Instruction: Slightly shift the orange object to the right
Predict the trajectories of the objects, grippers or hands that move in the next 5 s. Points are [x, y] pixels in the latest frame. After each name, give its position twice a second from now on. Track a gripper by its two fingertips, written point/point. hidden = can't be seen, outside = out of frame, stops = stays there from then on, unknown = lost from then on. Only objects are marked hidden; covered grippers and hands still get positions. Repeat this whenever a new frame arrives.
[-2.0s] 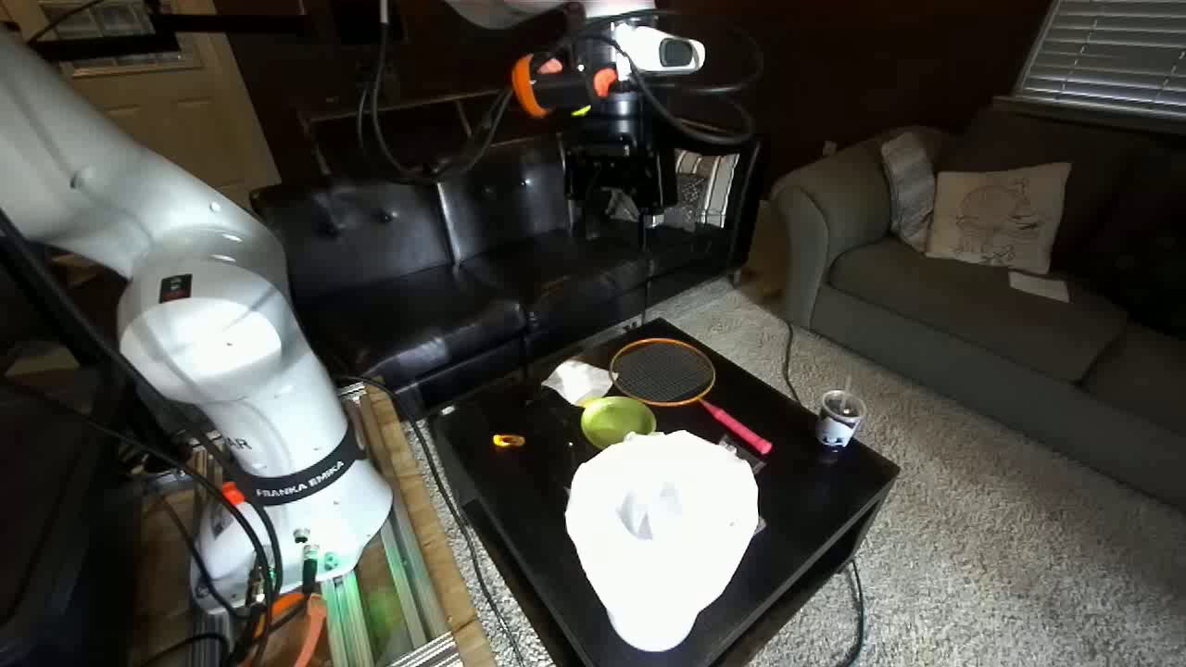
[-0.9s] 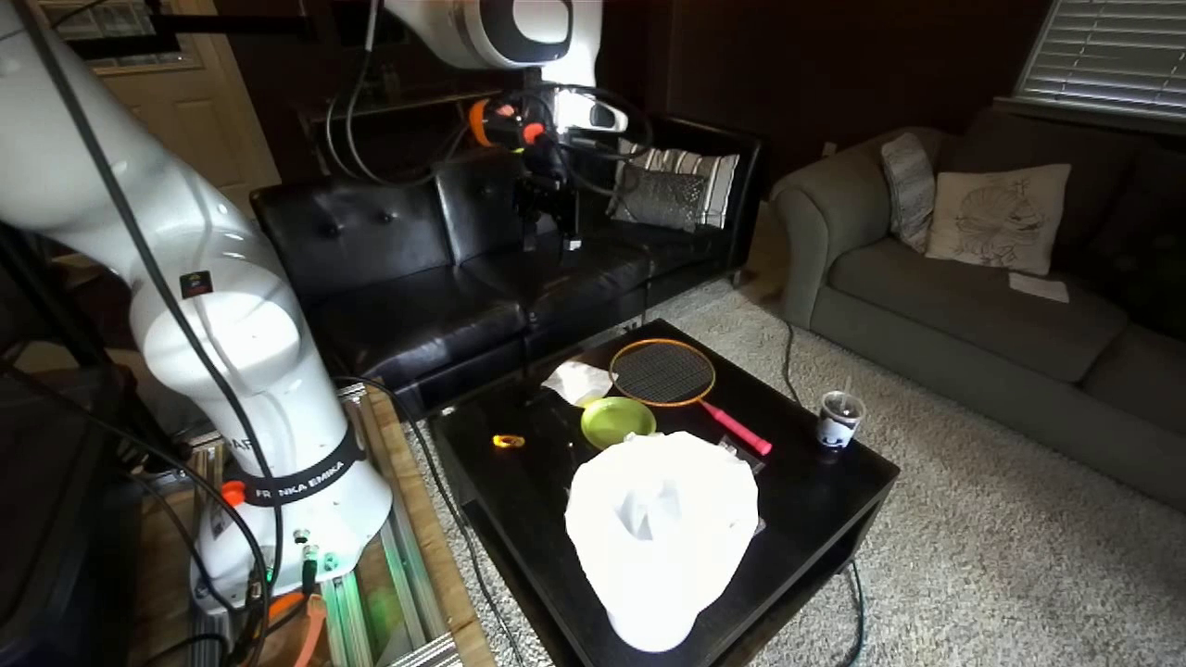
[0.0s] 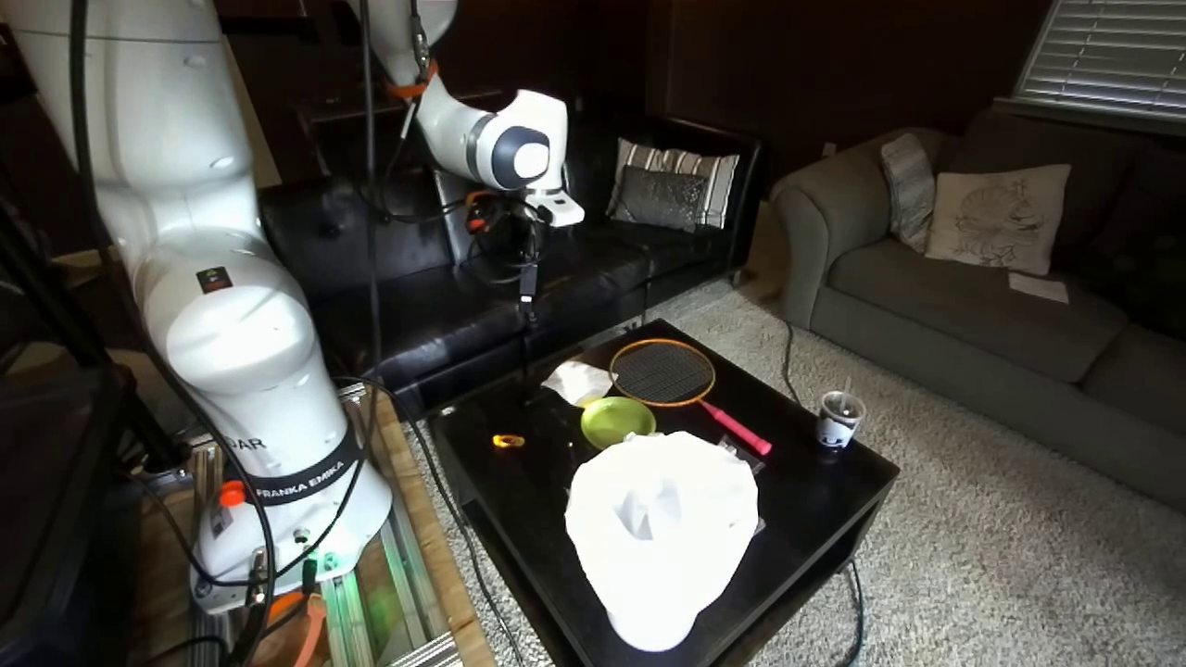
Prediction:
gripper: [528, 311]/[527, 290] [529, 313]/[529, 291] [497, 329]/[508, 308] [469, 338]/[492, 317] [461, 362]/[489, 341] [462, 365]/[490, 344] [465, 374]/[496, 355] [468, 395]/[500, 380] [474, 414]/[507, 402] [475, 414]/[508, 402] [484, 418]/[519, 408]

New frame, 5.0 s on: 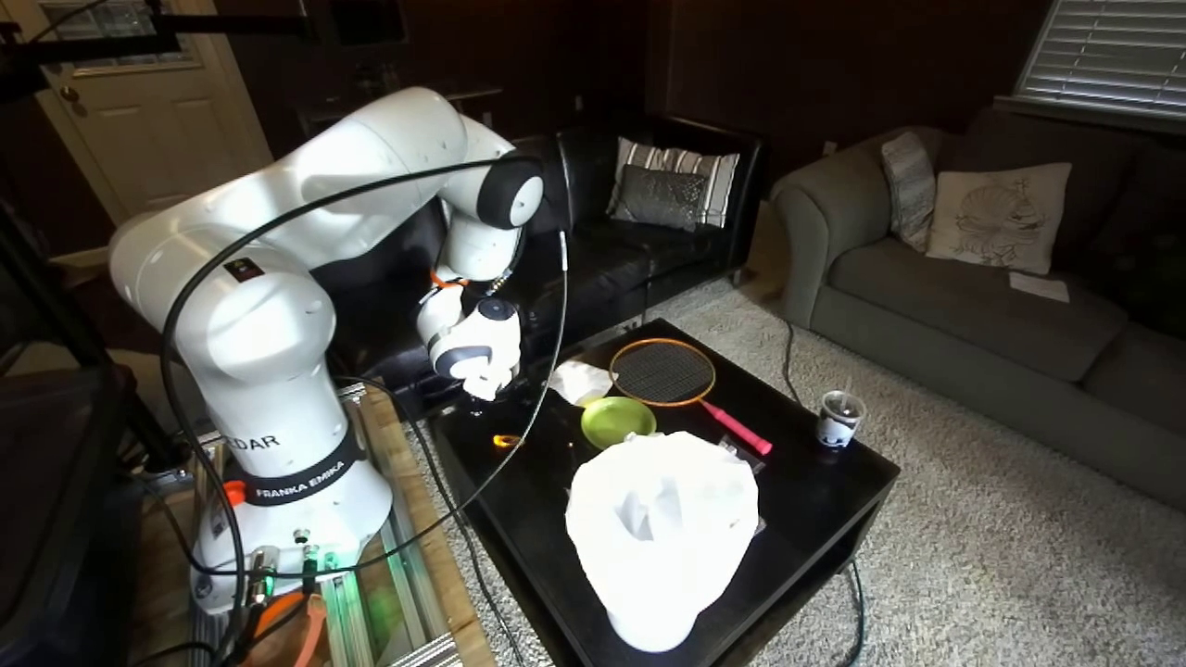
gripper: [484, 418]/[519, 408] [483, 430]/[519, 425] [488, 433]/[524, 431] [488, 436]/[524, 437] [492, 437]/[527, 439] stops

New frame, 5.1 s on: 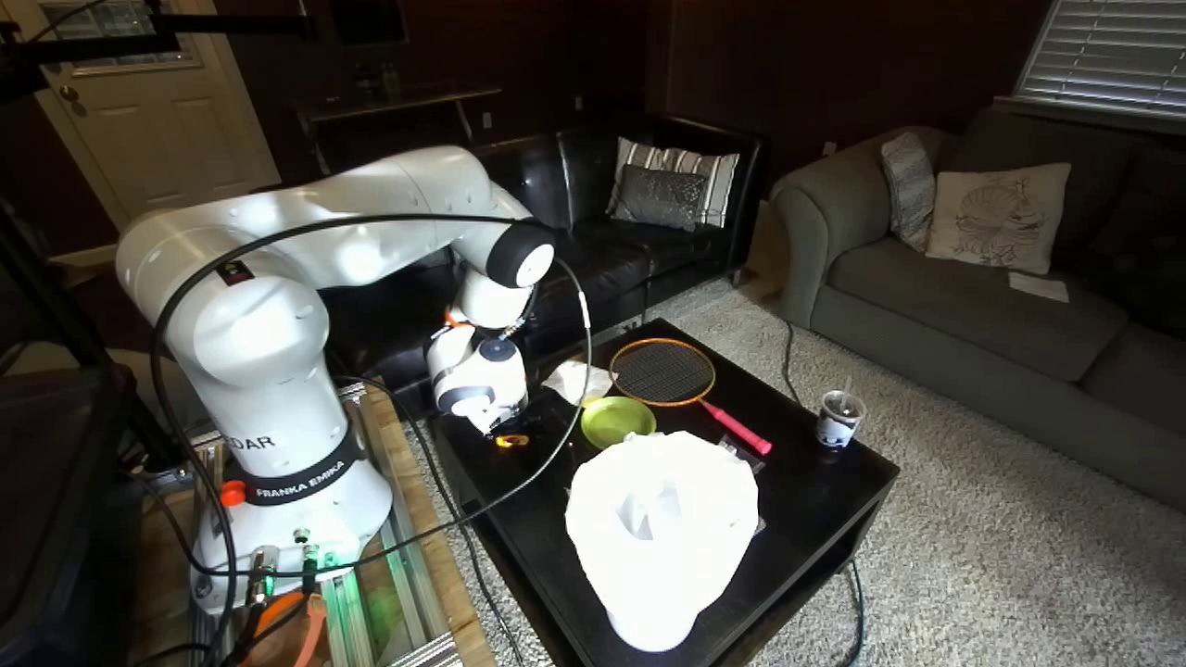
gripper: [500, 442]/[535, 441] [502, 444]/[537, 444] [500, 447]/[535, 446] [500, 448]/[535, 446] [500, 448]/[536, 446] [502, 448]/[537, 445] [512, 447]/[534, 445] [513, 448]/[536, 445] [514, 449]/[548, 441] [517, 448]/[549, 436] [523, 447]/[553, 433]

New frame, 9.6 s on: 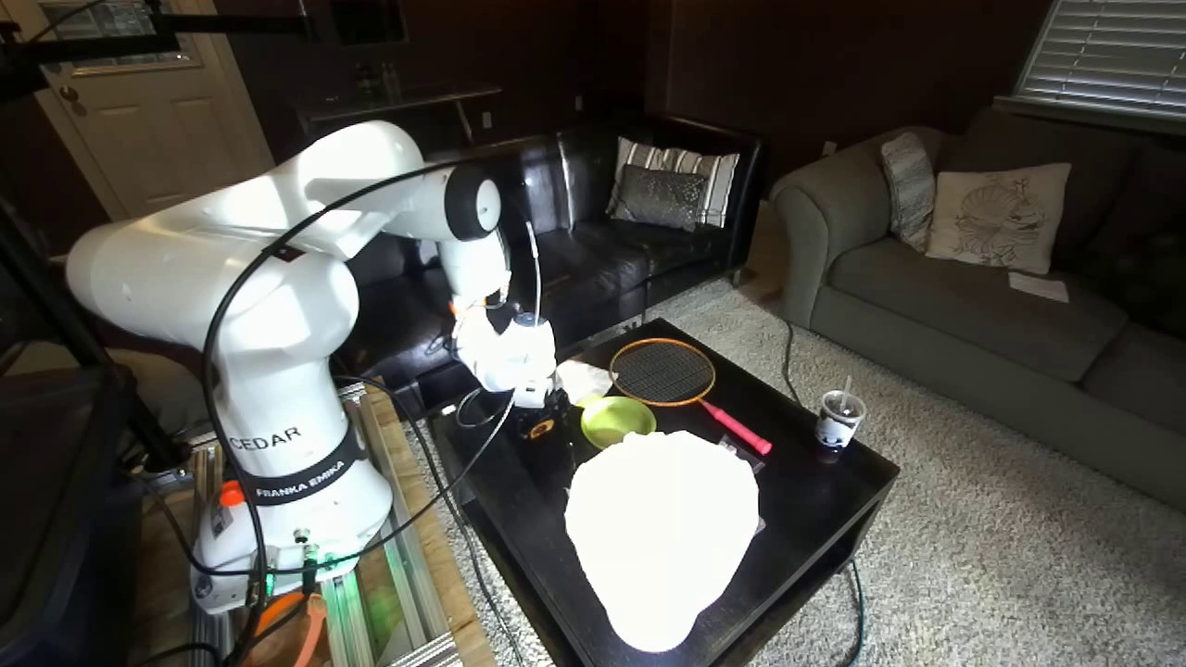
gripper: [532, 441]/[560, 424] [535, 440]/[559, 426] [535, 439]/[560, 425] [528, 439]/[551, 424] [518, 444]/[541, 431] [518, 446]/[542, 433] [524, 448]/[548, 435] [528, 449]/[552, 434] [528, 451]/[553, 437] [524, 455]/[549, 441] [519, 460]/[544, 446]

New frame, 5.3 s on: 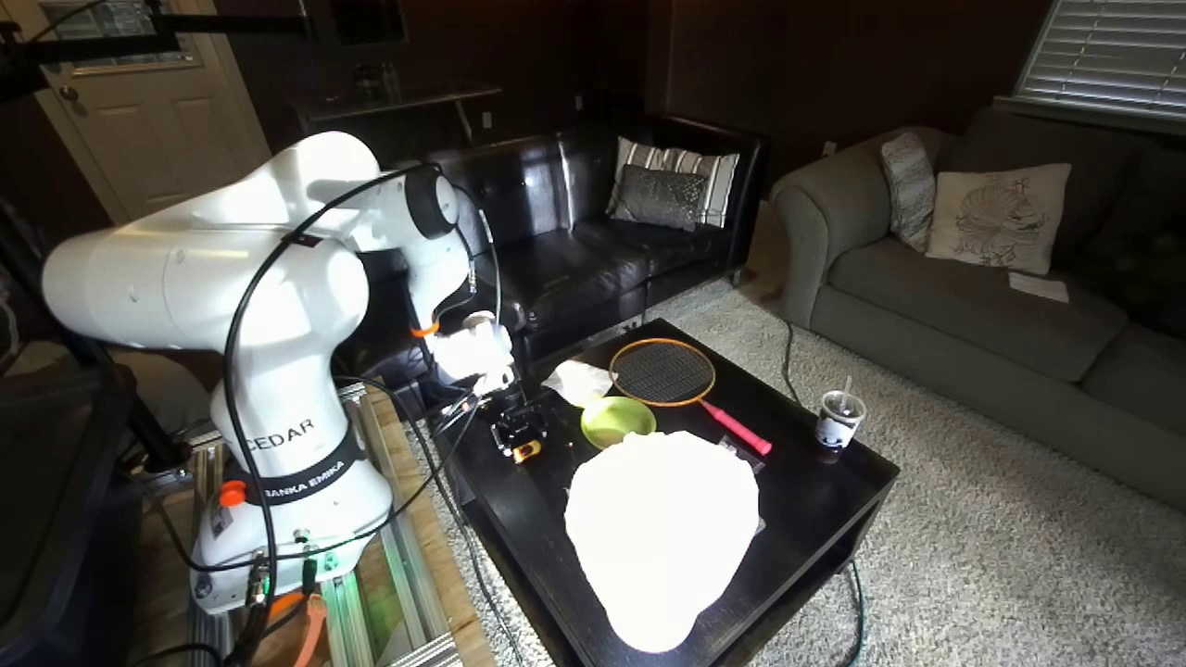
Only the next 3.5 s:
gripper: [520, 461]/[545, 447] [516, 462]/[545, 447] [519, 457]/[550, 442] [534, 448]/[566, 436] [541, 435]/[572, 423] [524, 427]/[550, 412] [507, 417]/[529, 398] [508, 402]/[530, 381]

